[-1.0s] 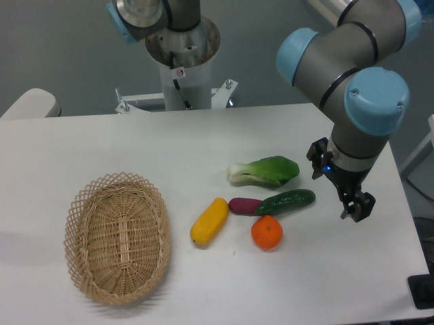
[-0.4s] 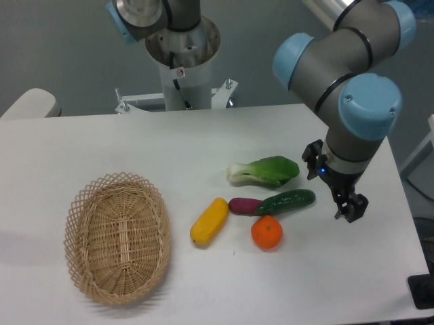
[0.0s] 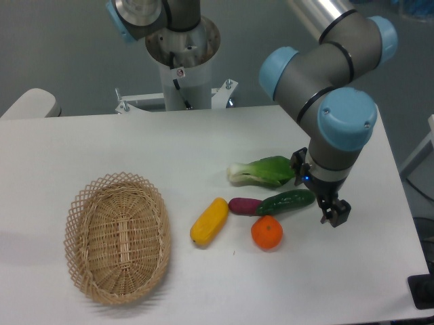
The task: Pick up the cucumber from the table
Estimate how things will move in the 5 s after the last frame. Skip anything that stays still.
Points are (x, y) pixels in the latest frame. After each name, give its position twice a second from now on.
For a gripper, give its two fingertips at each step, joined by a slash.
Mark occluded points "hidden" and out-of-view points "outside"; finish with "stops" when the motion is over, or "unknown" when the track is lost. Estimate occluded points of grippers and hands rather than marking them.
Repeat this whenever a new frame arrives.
dark green cucumber: (286, 202) (286, 202) (286, 202) (286, 202) (286, 202) (289, 204) (293, 204) (295, 206) (279, 211) (271, 213) (266, 215)
orange fruit: (267, 232) (267, 232) (267, 232) (267, 232) (267, 232) (272, 243) (275, 248) stops
gripper: (323, 220)/(299, 185) (313, 226)/(291, 193) (312, 222)/(292, 191) (302, 214)/(282, 186) (296, 212)/(275, 185) (293, 210)/(283, 196) (293, 205)/(289, 199) (297, 206)/(292, 199) (279, 214)/(274, 206) (272, 214)/(266, 207) (267, 217)/(261, 210)

